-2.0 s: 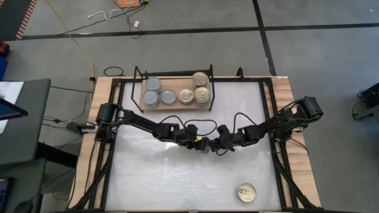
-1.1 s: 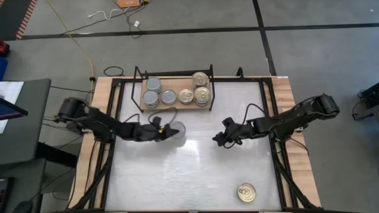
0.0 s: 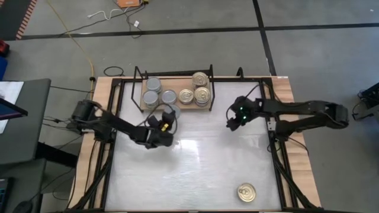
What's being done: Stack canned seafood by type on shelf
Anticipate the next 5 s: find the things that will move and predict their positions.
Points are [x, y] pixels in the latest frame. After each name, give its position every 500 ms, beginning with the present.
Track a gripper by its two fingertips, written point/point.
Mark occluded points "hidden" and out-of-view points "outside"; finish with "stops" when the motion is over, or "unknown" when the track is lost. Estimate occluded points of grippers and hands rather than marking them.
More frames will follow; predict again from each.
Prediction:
silver can: [172, 112] [171, 98] stops
robot's left gripper: [174, 114]/[175, 111] [175, 101]/[176, 98] [172, 98]/[172, 95] [171, 96]/[171, 92] [171, 96]/[171, 92] [171, 97]/[171, 90] [173, 98]/[173, 91] [172, 96]/[172, 89] [172, 101]/[173, 94] stops
robot's right gripper: [225, 127]/[228, 126] [232, 121]/[235, 119] stops

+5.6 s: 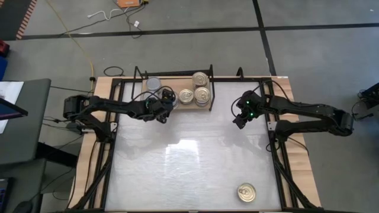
robot's left gripper: [172, 105]/[174, 98] [173, 105]/[175, 97] [170, 105]/[173, 97] [168, 108]/[171, 101] [171, 109]/[174, 102] [168, 108]/[171, 100] [166, 106]/[169, 99] [169, 106]/[172, 99] [176, 117]/[182, 115] [177, 136]/[183, 142] [175, 143]/[179, 150]
robot's right gripper: [233, 122]/[235, 120] [233, 122]/[235, 120] [233, 122]/[235, 120] [232, 122]/[235, 119] [232, 121]/[234, 119] [233, 122]/[235, 120] [233, 122]/[235, 120] [233, 125]/[236, 123] [233, 127]/[235, 125] [231, 134]/[235, 132] [233, 141]/[236, 141]

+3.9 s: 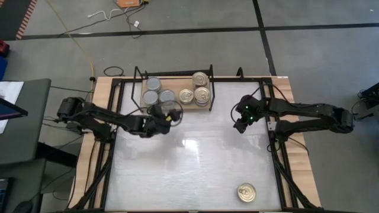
robot's left gripper: [176, 113]/[181, 110] [178, 133]/[184, 138] [175, 142]/[179, 149] [173, 143]/[177, 150] [173, 141]/[177, 148] [173, 141]/[177, 148] [173, 141]/[177, 148] [173, 141]/[177, 148] [173, 141]/[177, 148] [172, 140]/[176, 148] [170, 140]/[174, 147]
robot's right gripper: [233, 127]/[235, 124] [232, 132]/[234, 130] [232, 140]/[236, 139] [233, 143]/[236, 142] [233, 143]/[236, 142] [233, 143]/[236, 142] [233, 143]/[236, 142] [232, 143]/[236, 142] [232, 143]/[235, 142] [235, 154]/[238, 153] [246, 178]/[248, 177]

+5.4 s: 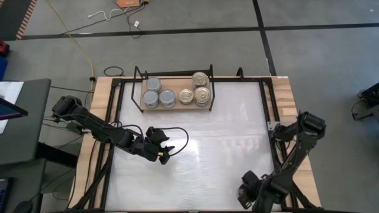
gold pull-tab can: [246, 193] [224, 173] [210, 157] [208, 154] [208, 154] [208, 154] [208, 154] [208, 154] [208, 154] [205, 155] [203, 156]
robot's left gripper: [170, 139]/[175, 146] [170, 139]/[175, 146] [171, 135]/[176, 142] [171, 134]/[176, 140] [171, 136]/[176, 142] [181, 140]/[187, 144] [193, 143]/[199, 146] [194, 144]/[201, 146] [193, 145]/[200, 147] [191, 150]/[198, 153] [188, 154]/[195, 157]
robot's right gripper: [246, 193]/[248, 192] [224, 170]/[226, 168] [209, 155]/[210, 153] [204, 141]/[205, 139] [226, 143]/[227, 141] [228, 143]/[229, 141] [225, 145]/[227, 143] [219, 150]/[223, 145] [213, 150]/[219, 145] [209, 155]/[214, 151] [207, 153]/[209, 152]

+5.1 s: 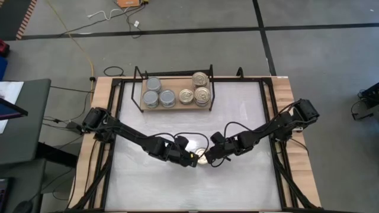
robot's left gripper: [188, 154]/[195, 157] [188, 154]/[195, 157] [189, 155]/[196, 157] [190, 159]/[196, 160] [190, 159]/[196, 158] [191, 160]/[197, 160] [191, 159]/[197, 158] [190, 158]/[198, 157] [186, 158]/[195, 158] [188, 156]/[197, 155] [184, 165]/[192, 165]

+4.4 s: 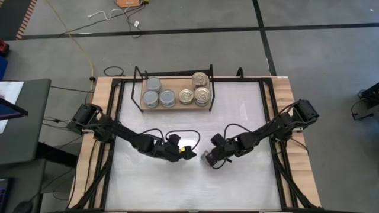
gold pull-tab can: [208, 159] [208, 159] [208, 159] [208, 159] [207, 160] [206, 159] [203, 158] [194, 149] [184, 136] [172, 125] [172, 108]
robot's left gripper: [186, 155]/[195, 154] [185, 165]/[193, 164] [184, 164]/[192, 164] [184, 164]/[192, 165] [183, 164]/[192, 165] [183, 163]/[191, 164] [177, 162]/[186, 165] [163, 156]/[170, 161] [154, 147]/[159, 153] [153, 147]/[158, 153] [152, 149]/[158, 155]
robot's right gripper: [210, 154]/[210, 154] [208, 153]/[208, 153] [214, 150]/[215, 150] [215, 152]/[216, 150] [210, 163]/[213, 154] [206, 169]/[210, 156] [204, 165]/[208, 156] [193, 156]/[196, 149] [184, 139]/[189, 133] [169, 136]/[173, 128] [172, 114]/[175, 106]

